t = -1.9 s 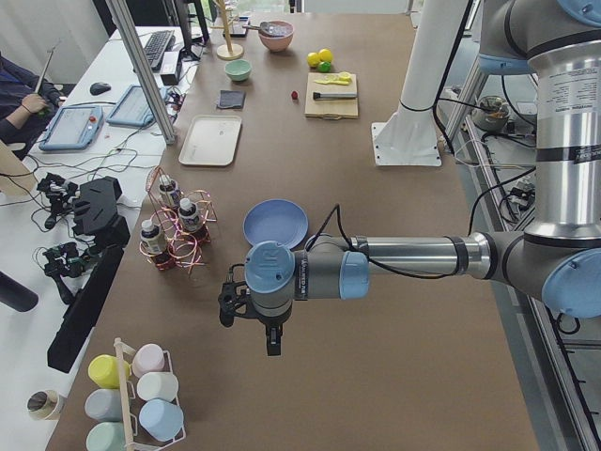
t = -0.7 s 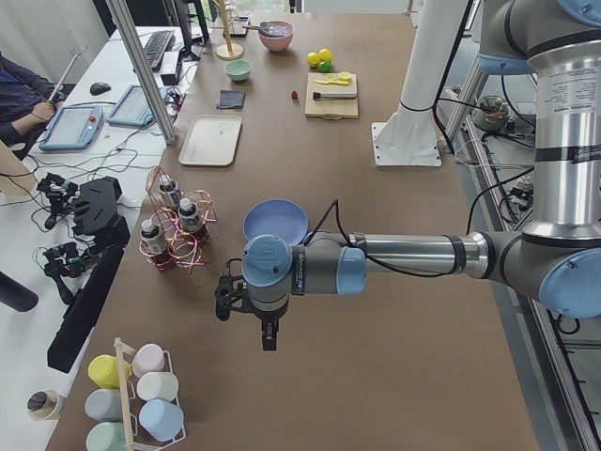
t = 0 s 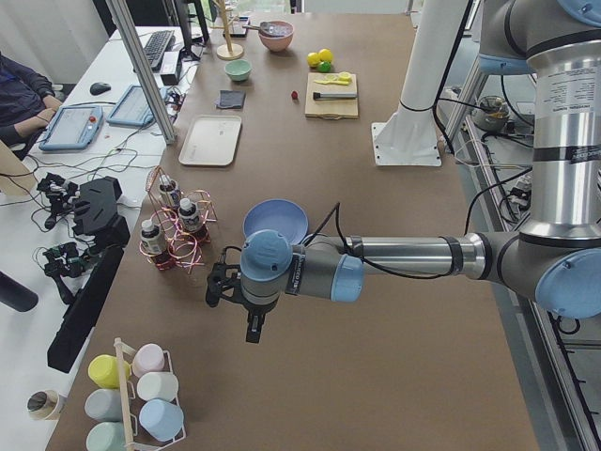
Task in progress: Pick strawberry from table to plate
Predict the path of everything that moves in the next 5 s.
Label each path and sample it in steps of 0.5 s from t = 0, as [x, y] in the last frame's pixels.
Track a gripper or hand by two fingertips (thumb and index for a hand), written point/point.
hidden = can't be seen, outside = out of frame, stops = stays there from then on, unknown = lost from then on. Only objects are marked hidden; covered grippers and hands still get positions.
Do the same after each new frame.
blue plate: [275, 224] [275, 224] [275, 224] [275, 224] [276, 221] [277, 219] [272, 192] [266, 159] [273, 141] [281, 138] [283, 138]
human hand on the left: [51, 113]/[53, 118] [50, 115]/[51, 121] [49, 117]/[49, 123] [48, 119]/[48, 125] [51, 110]/[54, 115] [53, 100]/[59, 105] [54, 99]/[60, 104] [54, 100]/[60, 104] [49, 115]/[51, 119] stops
human hand on the right: [51, 107]/[54, 113] [50, 109]/[51, 114] [50, 110]/[48, 116] [50, 112]/[45, 117] [52, 108]/[48, 114] [53, 104]/[51, 111] [54, 104]/[51, 112] [54, 105]/[51, 113] [49, 107]/[43, 114] stops
robot's left gripper: [254, 334]/[260, 297] [235, 298]/[248, 266] [247, 276]/[253, 247] [261, 268]/[265, 242] [270, 261]/[273, 239] [272, 252]/[273, 243] [270, 226]/[270, 225] [265, 188]/[265, 188] [275, 160]/[275, 160] [283, 158]/[283, 157] [284, 157]/[284, 156]
robot's right gripper: [293, 14]/[292, 6] [288, 11]/[284, 3] [283, 32]/[281, 23] [283, 45]/[281, 37] stops

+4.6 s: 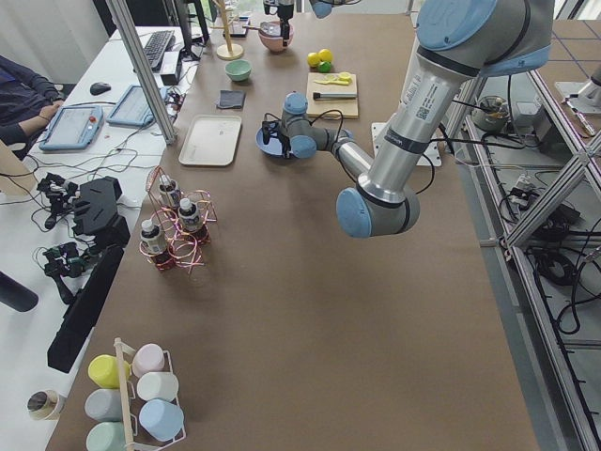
robot's left gripper: [284, 157]/[284, 157] [283, 158]/[283, 153] [272, 172]/[273, 151] [263, 206]/[268, 183] [258, 231]/[266, 206] [257, 232]/[265, 206] [257, 231]/[265, 206] [257, 231]/[264, 206] [254, 242]/[262, 216] [244, 279]/[255, 250] [242, 315]/[254, 282]
robot's right gripper: [284, 47]/[282, 38] [285, 48]/[282, 39] [284, 62]/[282, 53] [287, 83]/[287, 73] [289, 97]/[290, 86] [292, 101]/[293, 91] [292, 101]/[293, 95] [293, 101]/[294, 97] [289, 104]/[290, 100] [288, 117]/[289, 113] [291, 134]/[292, 130]

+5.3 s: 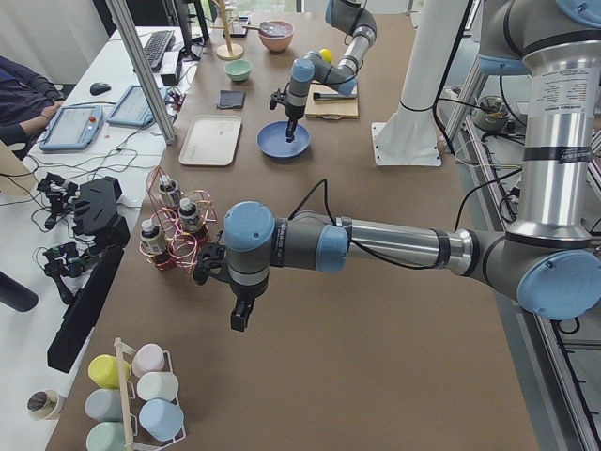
robot's left gripper: [243, 324]/[256, 290] [244, 327]/[257, 293] [245, 328]/[257, 293] [244, 327]/[257, 293] [245, 327]/[257, 292] [249, 329]/[261, 294] [257, 328]/[267, 293] [262, 331]/[272, 295] [267, 340]/[275, 304] [270, 345]/[277, 308] [270, 344]/[277, 308]
robot's right gripper: [288, 142]/[290, 138] [282, 145]/[284, 141] [281, 145]/[283, 140] [278, 144]/[281, 133] [269, 131]/[273, 119] [261, 86]/[263, 77] [265, 46]/[264, 37] [281, 14]/[276, 5] outside outside outside

